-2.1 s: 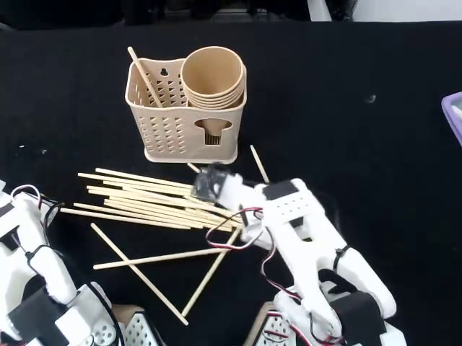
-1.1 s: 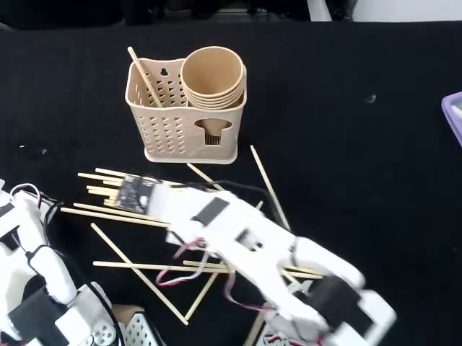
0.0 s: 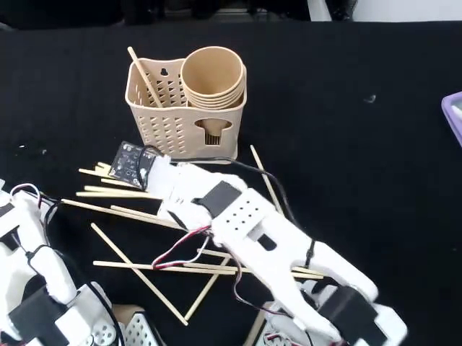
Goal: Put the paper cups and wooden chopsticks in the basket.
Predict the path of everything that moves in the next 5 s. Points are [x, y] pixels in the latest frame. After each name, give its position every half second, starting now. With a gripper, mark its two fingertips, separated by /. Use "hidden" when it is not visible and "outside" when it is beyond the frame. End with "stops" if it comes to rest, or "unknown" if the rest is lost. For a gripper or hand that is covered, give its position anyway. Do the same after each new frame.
wooden chopstick: [124, 215] [124, 215] [124, 215] [124, 215] [124, 215] [124, 215] [124, 215] [122, 219] [120, 226] stops
wooden chopstick: [175, 221] [175, 221] [175, 221] [175, 221] [175, 221] [175, 221] [175, 221] [174, 225] [172, 231] stops
wooden chopstick: [141, 196] [131, 180] [182, 216] [178, 216] stops
wooden chopstick: [148, 195] [139, 179] [186, 216] [181, 224] [179, 225] [178, 226] [175, 222] [169, 218] [159, 209] [124, 126] [111, 48]
wooden chopstick: [157, 193] [150, 176] [189, 218] [192, 235] [191, 230] [191, 228] [189, 227] [185, 224] [179, 217] [145, 138] [123, 58]
wooden chopstick: [158, 189] [148, 167] [182, 200] [186, 182] [187, 178] stops
wooden chopstick: [166, 197] [157, 178] [202, 219] [209, 226] stops
wooden chopstick: [165, 195] [159, 176] [201, 216] [210, 224] stops
right gripper: [173, 206]/[176, 200] [174, 193]/[178, 187] [196, 218]/[202, 212] [191, 224]/[207, 203] [175, 214]/[192, 192] [162, 226]/[176, 200] [160, 232]/[172, 204] [166, 226]/[175, 207] [172, 215]/[177, 209] [141, 142]/[150, 134] [110, 53]/[123, 43]

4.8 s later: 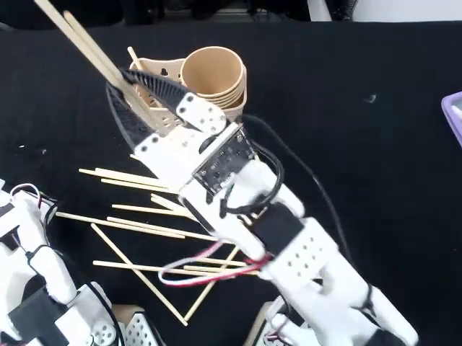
wooden chopstick: [164, 270] [164, 270] [164, 270] [164, 270] [164, 270] [164, 270] [164, 270] [160, 277] stops
wooden chopstick: [227, 263] [227, 263] [227, 263] [227, 263] [227, 263] [227, 263] [225, 263] [219, 272] [220, 275] stops
wooden chopstick: [178, 214] [178, 214] [178, 214] [178, 214] [178, 214] [178, 214] [178, 214] [176, 220] [167, 239] stops
wooden chopstick: [101, 66] [126, 22] [140, 36] [144, 82] [147, 90] stops
wooden chopstick: [118, 76] [131, 30] [143, 37] [161, 76] [157, 88] stops
wooden chopstick: [212, 226] [212, 226] [212, 226] [212, 226] [212, 226] [212, 226] [211, 227] [207, 231] [206, 218] [189, 160] [172, 103]
wooden chopstick: [212, 222] [212, 222] [212, 222] [212, 222] [212, 222] [212, 222] [211, 223] [205, 225] [204, 217] [186, 158] [169, 100]
wooden chopstick: [213, 226] [213, 226] [213, 226] [213, 226] [213, 226] [213, 226] [212, 227] [207, 232] [208, 227] [218, 185] [220, 212]
wooden chopstick: [263, 267] [263, 267] [263, 267] [263, 267] [263, 267] [263, 267] [263, 267] [265, 274] stops
right gripper: [109, 81]/[121, 71] [110, 10]/[126, 1] [126, 23]/[139, 17] [135, 41]/[165, 33] [176, 104]/[204, 90] [216, 200]/[238, 183] [225, 235]/[242, 215] [230, 240]/[235, 232] [228, 229]/[232, 223] [217, 186]/[222, 180] [187, 128]/[195, 121]

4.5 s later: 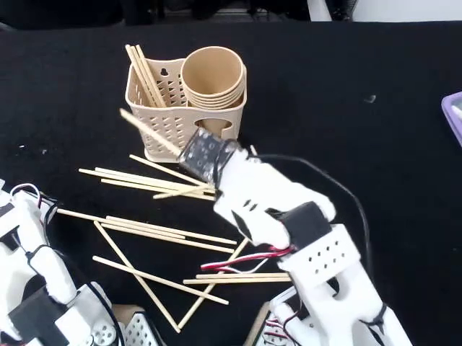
wooden chopstick: [189, 160] [172, 103] [154, 53] [143, 46] [137, 45] [141, 47] [144, 65] [147, 87] [150, 109] [148, 99] [148, 98]
wooden chopstick: [186, 158] [169, 100] [152, 48] [114, 36] [84, 30] [106, 29] hidden hidden hidden hidden hidden
wooden chopstick: [218, 185] [220, 212] [221, 233] stops
right gripper: [217, 186]/[222, 180] [187, 128]/[195, 121] [155, 68]/[166, 61] [138, 49]/[148, 43] [129, 42]/[139, 38] [133, 46]/[143, 40] [138, 50]/[149, 43] [143, 54]/[157, 45] [147, 58]/[164, 48] [144, 54]/[162, 44] [183, 117]/[201, 109]

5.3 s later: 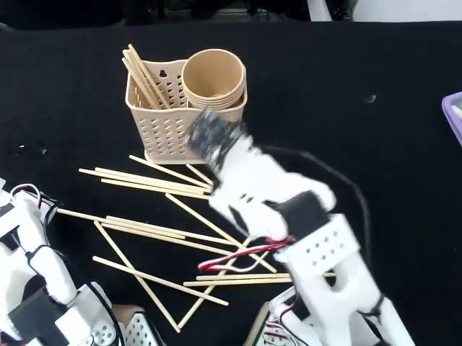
wooden chopstick: [221, 233] [219, 236] [217, 239] [216, 232] [191, 170] [165, 105] [150, 54] [139, 58] [159, 87] stops
right gripper: [215, 185]/[232, 173] [218, 210]/[230, 199] [222, 235]/[229, 225] [227, 239]/[231, 232] [212, 186]/[217, 180] [180, 121]/[187, 115] [147, 61]/[156, 55] [136, 66]/[144, 61] [140, 71]/[161, 58] [189, 172]/[210, 160] [221, 250]/[228, 230]

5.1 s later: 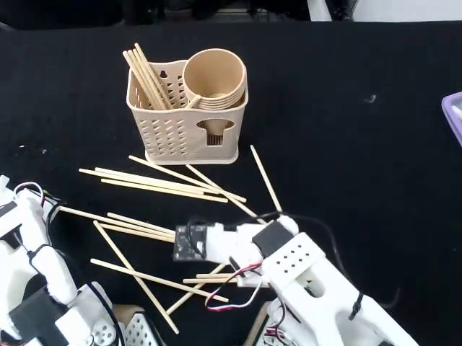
wooden chopstick: [215, 270] [215, 270] [215, 270] [215, 270] [215, 270] [215, 270] [217, 270] [222, 274] stops
wooden chopstick: [253, 280] [253, 280] [253, 280] [253, 276] [254, 259] [246, 243] [256, 233] [261, 242] [261, 238] [249, 222] [212, 186]
wooden chopstick: [266, 275] [266, 275] [266, 276] [267, 274] [267, 259] [254, 252] [258, 252] [257, 253] [263, 244] [254, 226] [221, 191]
right gripper: [227, 266]/[232, 244] [221, 286]/[221, 263] [218, 286]/[218, 270] [217, 278]/[218, 270] [218, 257]/[221, 250] [222, 244]/[226, 235] [232, 247]/[240, 231] [236, 250]/[246, 233] [243, 239]/[246, 232] [236, 221]/[240, 215] [216, 198]/[220, 192]

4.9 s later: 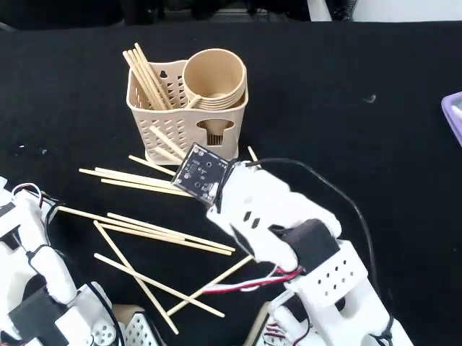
wooden chopstick: [214, 185] [205, 194] [196, 204] [188, 214] [188, 214] [180, 214] [165, 230] [156, 246] [159, 254] stops
wooden chopstick: [222, 188] [215, 204] [207, 221] [200, 237] [200, 238] [184, 262] [177, 274] [175, 279] stops
right gripper: [218, 196]/[222, 190] [208, 207]/[212, 200] [197, 217]/[202, 210] [187, 228]/[192, 221] [183, 233]/[195, 216] [174, 230]/[189, 209] [171, 245]/[183, 225] [167, 261]/[177, 241] [161, 271]/[169, 249] [157, 275]/[165, 251] [155, 275]/[165, 250]

